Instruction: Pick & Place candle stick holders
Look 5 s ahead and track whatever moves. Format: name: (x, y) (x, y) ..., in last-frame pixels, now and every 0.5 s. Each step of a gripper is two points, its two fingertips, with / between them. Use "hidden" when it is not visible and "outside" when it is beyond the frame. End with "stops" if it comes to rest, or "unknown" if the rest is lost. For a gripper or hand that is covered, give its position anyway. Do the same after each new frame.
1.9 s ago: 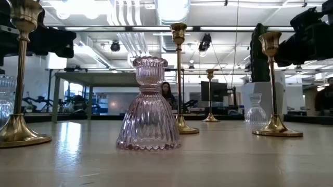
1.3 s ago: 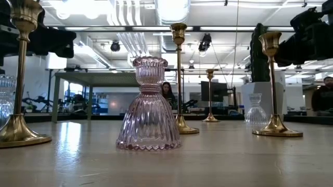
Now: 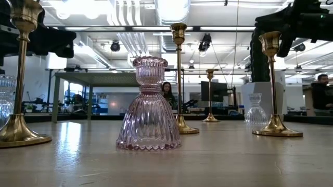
small brass candlestick holder: (210, 96) (210, 96) (210, 96) (210, 96) (210, 96) (210, 96) (210, 96) (210, 96) (210, 96) (210, 96) (207, 90)
robot's right gripper: (254, 21)/(254, 24) (239, 12)/(238, 15) outside outside (181, 23)/(181, 23) (200, 42)/(200, 42) (212, 67)/(212, 67) (212, 82)/(214, 83) (205, 91)/(212, 92) (206, 90)/(214, 90) (205, 87)/(210, 87)

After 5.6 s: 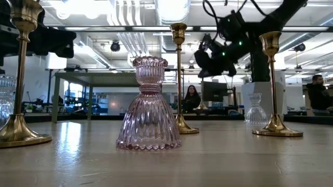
small brass candlestick holder: (202, 83) (189, 51) (169, 44) (155, 50) (150, 53) (150, 57) (150, 61) stops
robot's right gripper: (199, 76)/(199, 76) (184, 43)/(184, 43) (163, 34)/(163, 34) (150, 38)/(150, 39) (146, 45)/(146, 45) (147, 46)/(147, 46) (146, 51)/(146, 51) (146, 51)/(146, 52) (146, 52)/(147, 52) (147, 52)/(147, 53) (145, 50)/(149, 54)

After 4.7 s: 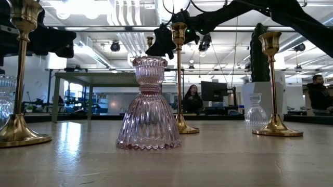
robot's right gripper: (146, 51)/(148, 53) (147, 51)/(152, 56) (172, 46)/(176, 52) (204, 17)/(205, 27) (231, 34)/(234, 40) (255, 79)/(264, 80) (260, 84)/(271, 85) (254, 96)/(265, 99) (251, 102)/(262, 107) (248, 103)/(261, 107) (246, 108)/(258, 111)

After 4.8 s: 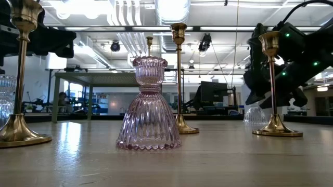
clear ribbed glass candle holder: (254, 109) (245, 109) (237, 108) (238, 108) (234, 103) (208, 81) (181, 59) (160, 53) (154, 64) (152, 68) (152, 69)
robot's right gripper: (247, 104)/(258, 107) (238, 110)/(249, 112) (229, 109)/(241, 110) (230, 107)/(242, 107) (232, 106)/(237, 106) (211, 63)/(215, 65) (173, 40)/(176, 43) (150, 49)/(152, 51) (145, 59)/(147, 60) stops

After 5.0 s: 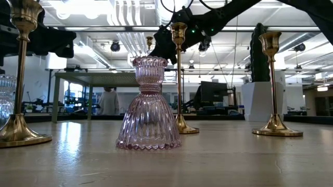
robot's right gripper: (146, 59)/(148, 61) (144, 57)/(148, 60) (145, 55)/(149, 57) (152, 35)/(155, 39) (194, 23)/(195, 27) (229, 27)/(229, 28) (252, 15)/(252, 15) (322, 17)/(322, 17) outside outside outside

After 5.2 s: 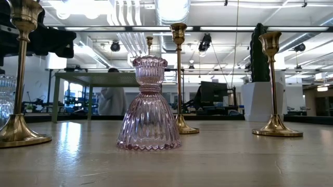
brass candlestick holder: hidden hidden hidden hidden hidden (181, 0) (164, 1) (148, 2) (140, 3) (130, 2) (127, 3)
robot's left gripper: (74, 39)/(73, 39) (74, 39)/(73, 39) (74, 39)/(73, 39) (74, 39)/(73, 39) (74, 38)/(73, 38) (77, 5)/(76, 4) (109, 1)/outside (136, 0)/outside outside outside outside

